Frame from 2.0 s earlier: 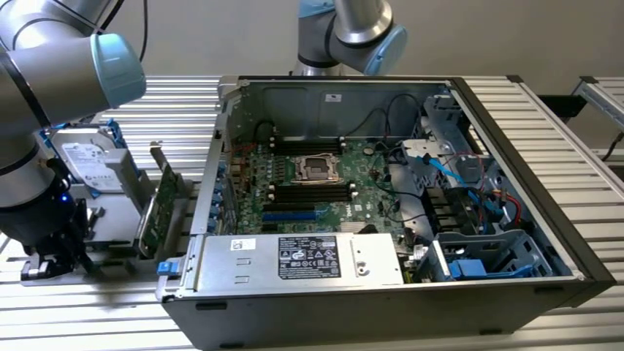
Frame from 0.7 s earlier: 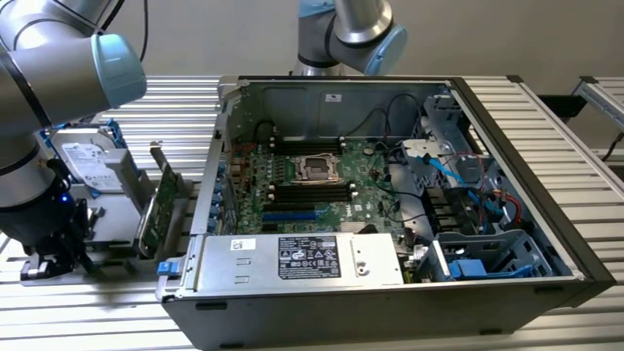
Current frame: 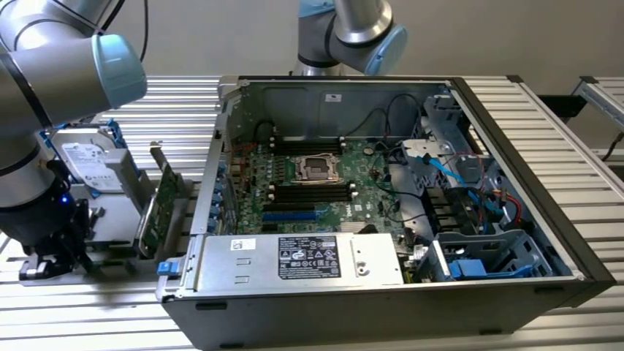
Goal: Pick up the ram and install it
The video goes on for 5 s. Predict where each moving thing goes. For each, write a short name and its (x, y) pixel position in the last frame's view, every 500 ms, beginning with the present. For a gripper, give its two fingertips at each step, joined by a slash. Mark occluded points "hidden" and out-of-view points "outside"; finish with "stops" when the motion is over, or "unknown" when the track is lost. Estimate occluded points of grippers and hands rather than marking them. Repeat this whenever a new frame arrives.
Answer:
green RAM stick: (79, 267) (79, 267) (78, 266) (73, 261) (66, 252) (60, 243) (57, 234) (54, 225) (50, 216) (54, 208) (62, 200)
gripper: (84, 270)/(83, 273) (84, 270)/(83, 272) (83, 269)/(82, 271) (78, 265)/(77, 268) (71, 259)/(70, 261) (62, 251)/(61, 253) (56, 242)/(55, 244) (56, 231)/(55, 234) (56, 220)/(55, 223) (58, 209)/(57, 212) (66, 200)/(64, 203)

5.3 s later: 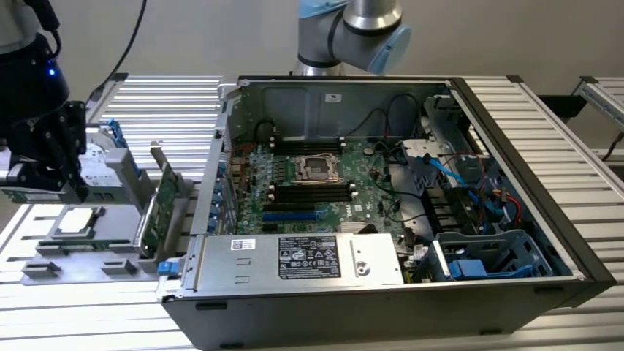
green RAM stick: (67, 195) (75, 191) (83, 186) (90, 182) (98, 177) (109, 169) (121, 160) (134, 151) (148, 143) (161, 137) (177, 132)
gripper: (75, 197)/(74, 200) (87, 194)/(85, 197) (95, 192)/(93, 194) (102, 188)/(100, 191) (108, 182)/(107, 184) (115, 169)/(114, 172) (127, 160)/(126, 162) (141, 153)/(140, 155) (155, 145)/(155, 148) (169, 139)/(168, 141) (184, 134)/(183, 136)

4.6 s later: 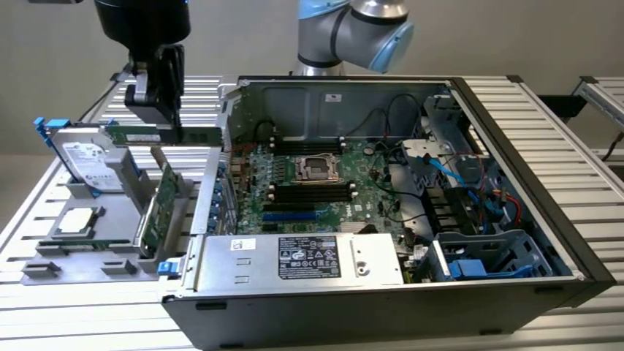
green RAM stick: (164, 136) (180, 131) (197, 127) (215, 124) (232, 122) (248, 119) (262, 116) (273, 111) (281, 106) (290, 102) (300, 100)
gripper: (172, 138)/(171, 140) (186, 133)/(186, 135) (203, 129)/(202, 131) (220, 127)/(220, 128) (238, 124)/(238, 126) (255, 122)/(255, 123) (268, 118)/(268, 119) (277, 113)/(277, 114) (285, 108)/(285, 109) (292, 103)/(292, 104) (302, 100)/(302, 101)

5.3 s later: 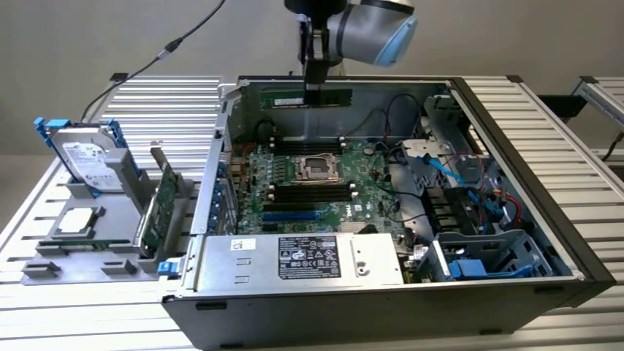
green RAM stick: (306, 98) (315, 102) (316, 107) (316, 110) (316, 110) (316, 112) (315, 115) (315, 117) (315, 120) (314, 122) (314, 126)
gripper: (309, 100)/(310, 101) (319, 103)/(319, 104) (319, 108)/(319, 110) (319, 111)/(320, 112) (319, 111)/(320, 112) (319, 111)/(320, 112) (319, 114)/(320, 115) (319, 117)/(319, 118) (318, 120)/(319, 121) (318, 123)/(318, 124) (318, 127)/(318, 128)

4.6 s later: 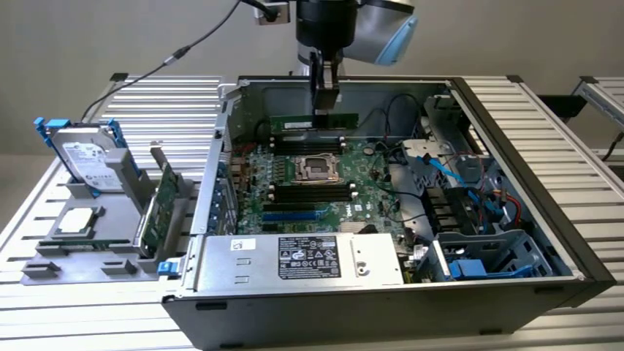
green RAM stick: (314, 123) (314, 127) (314, 130) (313, 135) (312, 139) (311, 145) (311, 150) (311, 155) (311, 160) (311, 164) (311, 168)
gripper: (318, 123)/(318, 125) (318, 128)/(318, 129) (317, 131)/(318, 133) (317, 135)/(317, 136) (317, 140)/(317, 142) (316, 146)/(317, 147) (316, 151)/(316, 153) (316, 156)/(316, 158) (315, 161)/(316, 162) (315, 165)/(315, 167) (315, 169)/(315, 171)

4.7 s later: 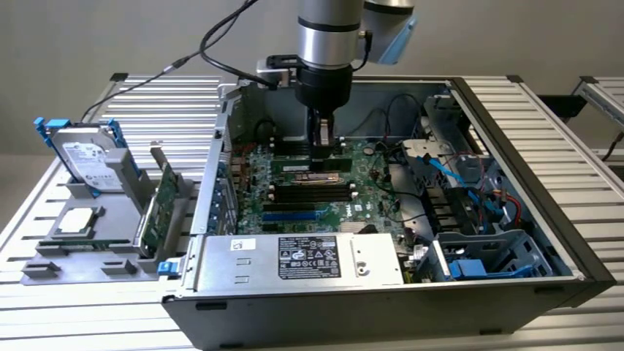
green RAM stick: (311, 166) (311, 169) (312, 173) (312, 176) (312, 178) (313, 179) (313, 181) stops
gripper: (315, 167)/(315, 169) (315, 171)/(315, 172) (316, 174)/(316, 175) (316, 176)/(317, 178) (316, 178)/(316, 179) (317, 180)/(317, 181) (317, 182)/(318, 183) stops

